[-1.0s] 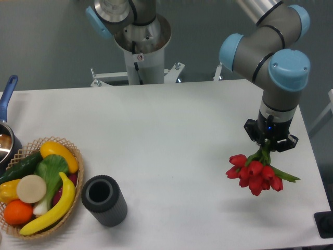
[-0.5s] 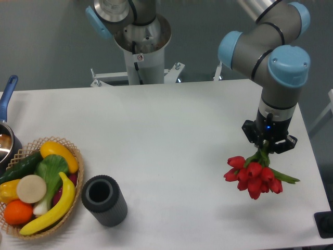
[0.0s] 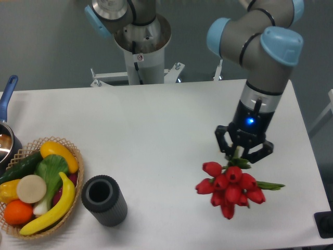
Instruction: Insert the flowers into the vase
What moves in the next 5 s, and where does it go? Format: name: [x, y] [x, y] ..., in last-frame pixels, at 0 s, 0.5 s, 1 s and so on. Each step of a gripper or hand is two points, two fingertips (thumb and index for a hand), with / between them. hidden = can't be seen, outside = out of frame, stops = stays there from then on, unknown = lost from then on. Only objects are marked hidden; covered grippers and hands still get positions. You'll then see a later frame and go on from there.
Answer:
red tulip bouquet: [232, 186] [176, 183] [120, 180] [88, 176] [75, 169] [76, 174] [80, 179] [84, 180] [90, 180] [95, 180] [101, 178]
gripper: [232, 168]/[232, 168] [178, 172]/[178, 172] [116, 181]/[116, 181] [88, 178]/[88, 178] [77, 175]/[77, 175] [76, 186]/[76, 186] [79, 189]/[79, 188] [83, 191]/[82, 189] [88, 191]/[87, 188] [97, 192]/[92, 181] [112, 201]/[96, 169]

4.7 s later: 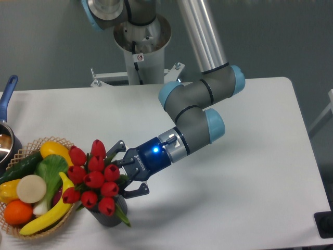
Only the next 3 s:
red tulip bouquet: [96, 181] [105, 176] [114, 171] [123, 166] [129, 164] [119, 168] [95, 123]
dark grey ribbed vase: [104, 201] [114, 195] [123, 189] [133, 182] [135, 181] [129, 179] [109, 144]
human hand: outside outside outside outside [149, 205]/[112, 180] [143, 195]/[108, 181] [124, 158]/[92, 151]
gripper: [103, 197]/[93, 176] [115, 201]/[99, 169] [131, 195]/[111, 164] [159, 170]/[135, 144] [172, 173]/[147, 149] [185, 158]/[158, 138] [244, 131]/[213, 122]

